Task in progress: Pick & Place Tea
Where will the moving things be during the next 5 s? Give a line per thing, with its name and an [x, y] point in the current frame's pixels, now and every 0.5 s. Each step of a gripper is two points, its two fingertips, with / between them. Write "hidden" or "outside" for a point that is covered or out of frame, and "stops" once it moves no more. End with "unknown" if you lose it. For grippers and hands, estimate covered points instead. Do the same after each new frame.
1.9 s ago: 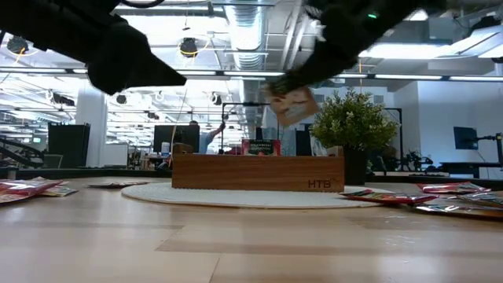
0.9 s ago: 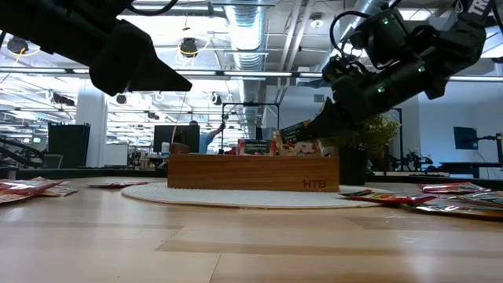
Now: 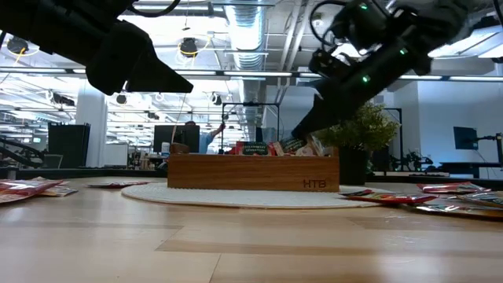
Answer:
beige tea packet: [299, 156] [298, 155] [297, 153] [299, 148] [300, 143] [300, 148] [299, 159] [299, 164] stops
yellow mango tea packet: [4, 198] [4, 198] [4, 198] [4, 198] [4, 198] [4, 198] [4, 198] [4, 198] [4, 198] [11, 200] [27, 204]
robot's left gripper: [185, 81]/[192, 86] [185, 81]/[192, 86] [185, 81]/[192, 86] [189, 85]/[194, 89] [198, 92]/[203, 95] [198, 91]/[203, 95] [198, 92]/[203, 95] [189, 86]/[197, 86] [90, 135]/[88, 133] outside outside
robot's right gripper: [294, 135]/[295, 135] [297, 133]/[297, 133] [296, 138]/[296, 138] [298, 112]/[298, 112] [304, 120]/[304, 120] [302, 123]/[302, 123] [302, 128]/[302, 128] [300, 115]/[301, 116] [292, 89]/[292, 92] stops

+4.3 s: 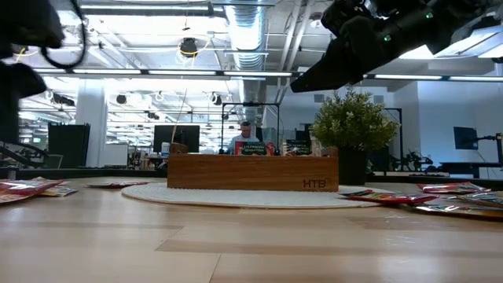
yellow mango tea packet: [4, 198] [20, 203] [37, 207] [53, 211] [47, 209] [40, 207] [55, 203] [85, 199] [107, 203] [129, 205] [130, 205]
robot's left gripper: [10, 139]/outside outside outside [80, 106]/[80, 105] [94, 191]/[94, 191] [16, 188]/[16, 188] outside [89, 171]/[89, 171] [25, 194]/[25, 194] [58, 145]/[58, 145] [69, 223]/[69, 223]
robot's right gripper: [292, 88]/[292, 90] [292, 87]/[292, 90] [290, 83]/[290, 86] [291, 80]/[288, 84] [215, 55]/[205, 62] [82, 186]/[82, 186] [162, 159]/[162, 159] [129, 123]/[129, 123] [149, 193]/[149, 193] [188, 173]/[192, 173] [169, 202]/[200, 211]

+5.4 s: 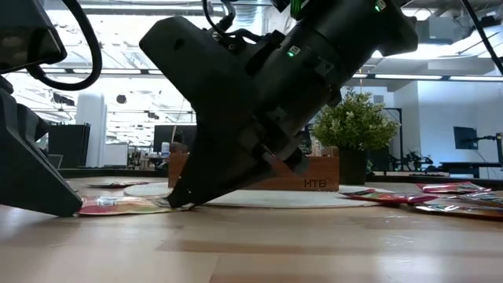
yellow mango tea packet: [132, 205] [134, 206] [139, 206] [144, 204] [140, 201] [127, 199] [127, 191] [150, 161] [151, 142] [145, 146] [139, 150]
robot's left gripper: [80, 214]/[80, 214] [78, 71]/[78, 71] [109, 164]/[106, 167] [102, 215]/[100, 217] [88, 212]/[85, 215] [89, 208]/[86, 210] [99, 182]/[97, 184] [72, 40]/[59, 26] [109, 106]/[110, 105] [112, 126]/[105, 129] [122, 121]/[120, 121]
robot's right gripper: [183, 208]/[188, 209] [206, 167]/[206, 167] [208, 186]/[208, 186] [175, 208]/[199, 220] [173, 201]/[186, 207] [131, 180]/[169, 199] [158, 183]/[161, 183] [181, 161]/[181, 161] [175, 146]/[175, 146] [168, 140]/[168, 140] [168, 153]/[169, 153]

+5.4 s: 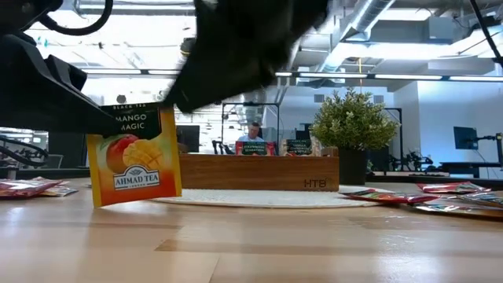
yellow mango tea packet: [134, 153] [157, 134] [179, 115] [196, 107] [196, 142] [203, 160] [204, 165] stops
robot's left gripper: [118, 126]/[118, 126] [120, 131]/[120, 131] [82, 111]/[58, 106] [53, 114]/[24, 107] [53, 114]/[25, 107] [54, 114]/[25, 107] [54, 113]/[25, 106] [119, 56]/[116, 43] [83, 125]/[89, 123] [118, 162]/[119, 164] [109, 154]/[109, 154]
robot's right gripper: [167, 101]/[183, 108] [136, 128]/[138, 128] [162, 134]/[162, 134] [203, 101]/[203, 101] [198, 130]/[198, 130] [206, 141]/[209, 139] [202, 101]/[209, 97] [265, 140]/[251, 132] [296, 99]/[285, 98] [306, 93]/[302, 96] [330, 64]/[320, 71]

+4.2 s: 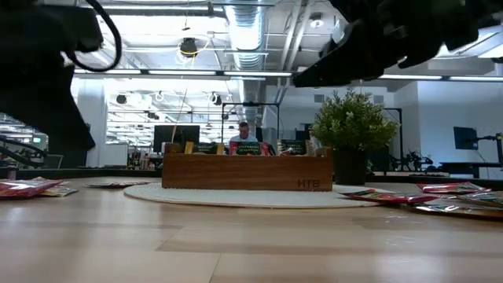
red strawberry tea packet: [118, 185] [117, 185] [117, 185] [104, 188] [82, 195] [62, 207] [81, 212] [136, 217] [144, 216] [148, 215] [175, 200]
robot's left gripper: [88, 149]/[92, 149] [126, 147]/[126, 147] [110, 174]/[110, 174] [103, 140]/[103, 140] [112, 149]/[112, 149] [159, 86]/[159, 85] [21, 160]/[21, 159] [257, 96]/[257, 96] [205, 152]/[200, 149] [221, 205]/[206, 215] [213, 224]/[209, 229]
robot's right gripper: [300, 80]/[295, 84] [314, 93]/[308, 96] [328, 57]/[319, 65] [330, 58]/[321, 67] [329, 57]/[320, 66] [330, 53]/[321, 63] [334, 52]/[324, 62] [333, 49]/[323, 59] [336, 56]/[326, 66] stops

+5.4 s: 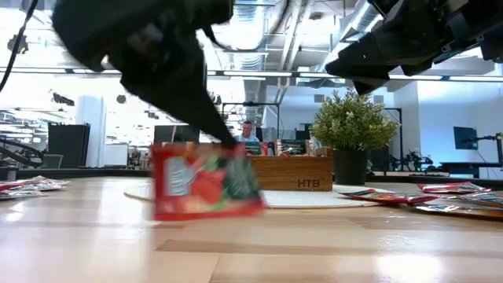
red strawberry tea packet: [207, 181] [234, 139] [243, 126] [251, 127] [251, 134] [251, 147] [252, 143] [257, 137] [255, 146] stops
robot's left gripper: [236, 141]/[236, 141] [243, 80]/[243, 80] [239, 74]/[239, 74] [176, 78]/[179, 74] [127, 121]/[129, 120] [127, 125]/[130, 125] [128, 125]/[130, 124] [129, 124]/[131, 124] [131, 123]/[133, 122] [131, 122]/[133, 122] [171, 97]/[176, 96]
robot's right gripper: [339, 61]/[328, 71] [296, 115]/[287, 127] [259, 117]/[257, 119] [265, 92]/[265, 92] [260, 139]/[260, 139] [259, 133]/[259, 131] [260, 126]/[260, 126] [267, 118]/[267, 118] [256, 129]/[256, 128] [254, 126]/[254, 126] [258, 104]/[258, 104]

